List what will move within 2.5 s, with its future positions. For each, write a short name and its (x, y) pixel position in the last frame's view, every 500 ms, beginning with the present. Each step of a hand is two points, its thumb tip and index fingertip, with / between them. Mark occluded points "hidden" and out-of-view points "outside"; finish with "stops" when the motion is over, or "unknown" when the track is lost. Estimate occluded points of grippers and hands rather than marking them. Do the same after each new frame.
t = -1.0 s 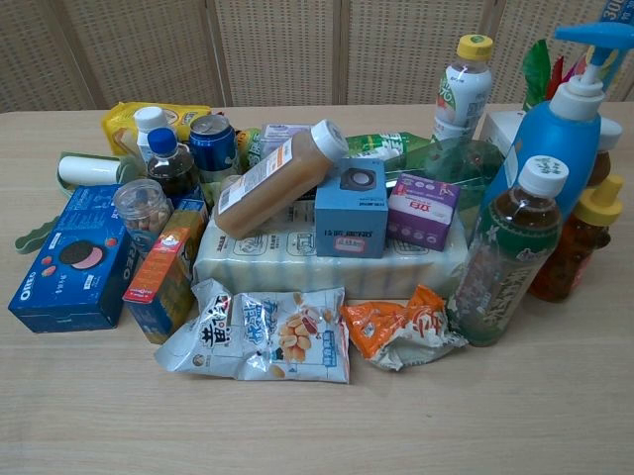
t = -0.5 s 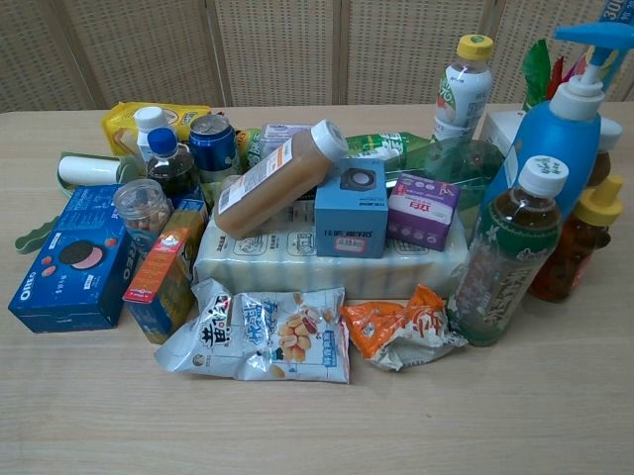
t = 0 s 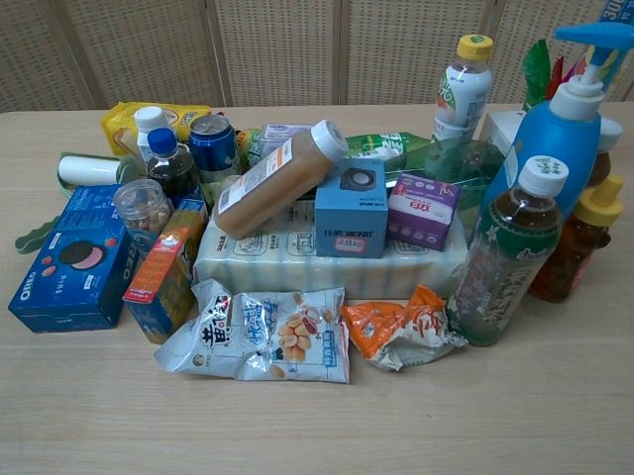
clear plastic jar with blue label: (148, 221) (148, 221) (147, 219) (131, 198) (62, 141) (23, 52)
robot hand: outside (79, 236)/(107, 165) (133, 240)/(138, 177) (119, 204)/(117, 155) (38, 141)/(36, 98) outside

